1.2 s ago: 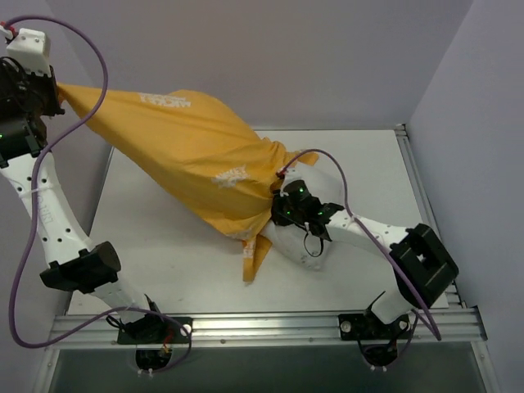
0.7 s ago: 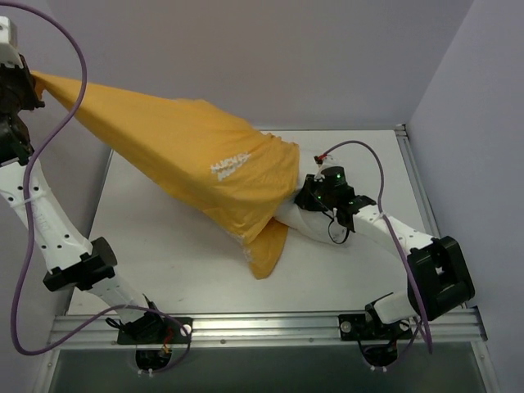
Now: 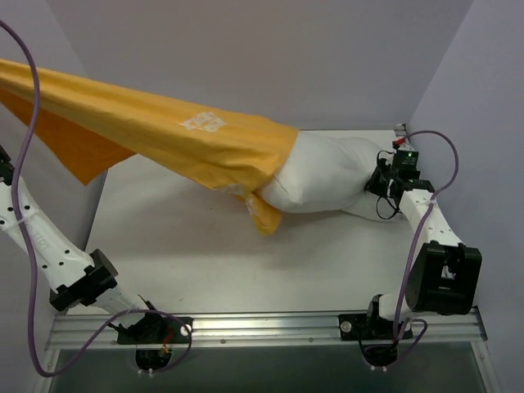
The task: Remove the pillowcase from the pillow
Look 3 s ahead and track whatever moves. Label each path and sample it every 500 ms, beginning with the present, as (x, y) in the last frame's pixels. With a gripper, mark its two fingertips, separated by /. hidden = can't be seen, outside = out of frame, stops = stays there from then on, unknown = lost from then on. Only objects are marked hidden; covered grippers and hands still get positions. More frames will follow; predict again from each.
orange patterned pillowcase: (154, 134) (76, 194) (123, 191) (146, 207) (169, 211) (183, 210) (183, 210)
white pillow: (318, 172) (352, 174) stops
robot's left gripper: outside outside (147, 74)/(147, 74) (154, 92)/(154, 92) (120, 150)/(151, 157) (88, 215)/(121, 214) (87, 221)/(121, 218)
robot's right gripper: (368, 186)/(369, 187) (379, 198)/(381, 198) (367, 195)/(369, 196) (359, 196)/(363, 198) (342, 184)/(369, 194) (353, 183)/(381, 194) (357, 186)/(386, 196)

